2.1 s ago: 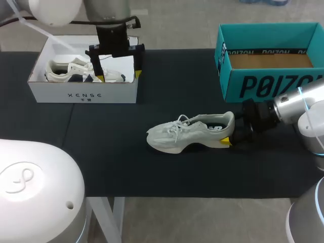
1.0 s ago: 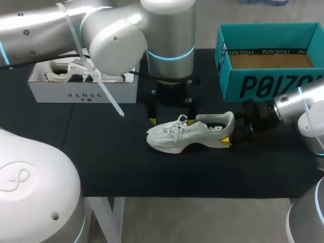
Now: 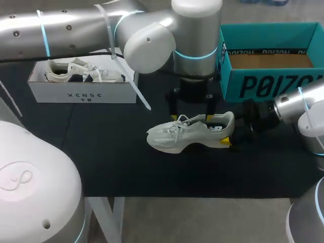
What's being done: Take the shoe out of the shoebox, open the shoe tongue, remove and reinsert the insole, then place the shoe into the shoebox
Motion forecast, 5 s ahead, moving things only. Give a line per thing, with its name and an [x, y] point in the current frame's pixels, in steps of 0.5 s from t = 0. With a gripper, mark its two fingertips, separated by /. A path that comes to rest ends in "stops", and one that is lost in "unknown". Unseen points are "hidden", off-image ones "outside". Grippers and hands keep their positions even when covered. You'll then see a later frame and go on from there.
left gripper: [176, 121]/[208, 121] [184, 119]/[214, 121] [183, 119]/[212, 124] [185, 119]/[212, 127] [178, 116]/[204, 125] [174, 114]/[196, 122] [174, 113]/[189, 118] [174, 113]/[182, 114] [164, 117]/[172, 117] [148, 123]/[164, 123] [140, 126]/[168, 125]

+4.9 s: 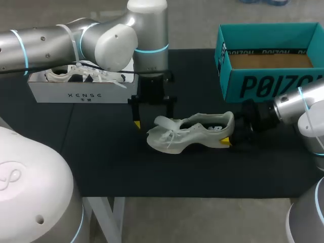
left gripper: [140, 129]/[168, 127] [141, 115]/[168, 117] [142, 101]/[168, 107] [145, 90]/[168, 98] [153, 87]/[171, 95] [162, 83]/[176, 93] [167, 86]/[177, 97] [175, 88]/[180, 100] [186, 88]/[189, 100] [198, 91]/[201, 103] [205, 100]/[208, 112]

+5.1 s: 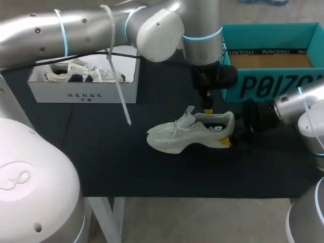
left gripper: [206, 102]/[209, 114] [213, 107]/[215, 119] [214, 109]/[216, 121] [209, 111]/[211, 123] [202, 113]/[204, 125] [200, 116]/[201, 128] [200, 120]/[202, 131] [201, 123]/[202, 134] [201, 125]/[202, 136] [202, 128]/[203, 137] [200, 131]/[201, 139]

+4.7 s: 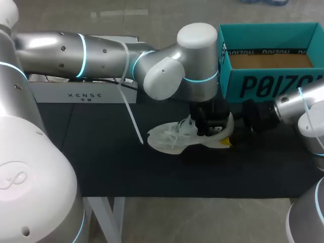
blue and black insole: [191, 134] [191, 134] [191, 133] [192, 128] [192, 123] [195, 119] [203, 114] [209, 107] [211, 98] [207, 91] [218, 87]
left gripper: [201, 129]/[202, 138] [200, 132]/[201, 139] [200, 133]/[201, 137] [199, 124]/[200, 128] [198, 116]/[200, 118] [201, 109]/[202, 111] [208, 104]/[209, 107] [213, 96]/[215, 98] [215, 85]/[216, 87] [212, 78]/[213, 80] [220, 74]/[221, 74]

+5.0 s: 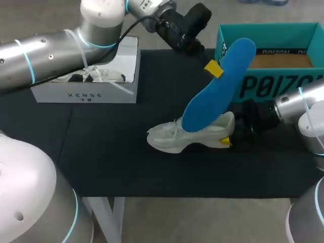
blue and black insole: [218, 87] [218, 90] [221, 75] [216, 69] [208, 65] [200, 61] stops
left gripper: [220, 74]/[221, 74] [216, 77]/[217, 76] [217, 64]/[218, 63] [211, 58]/[212, 56] [203, 54]/[204, 51] [195, 49]/[196, 47] stops
right gripper: [220, 141]/[219, 125] [220, 141]/[219, 125] [220, 141]/[219, 125] [220, 141]/[219, 125] [220, 141]/[219, 125] [220, 141]/[219, 125] [221, 142]/[219, 124] [221, 143]/[220, 123] [223, 140]/[221, 121] [223, 130]/[222, 112] [224, 131]/[224, 111]

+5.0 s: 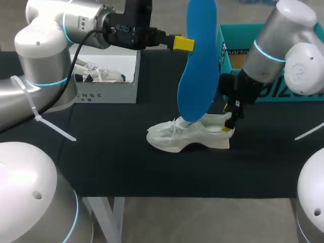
right gripper: [224, 131]/[224, 111] [229, 128]/[226, 107] [228, 123]/[225, 102] [227, 120]/[224, 100] [226, 119]/[223, 100] [226, 119]/[223, 100] [220, 114]/[216, 94] [210, 120]/[206, 100] [204, 125]/[202, 106] [202, 127]/[200, 112] [198, 125]/[198, 119]

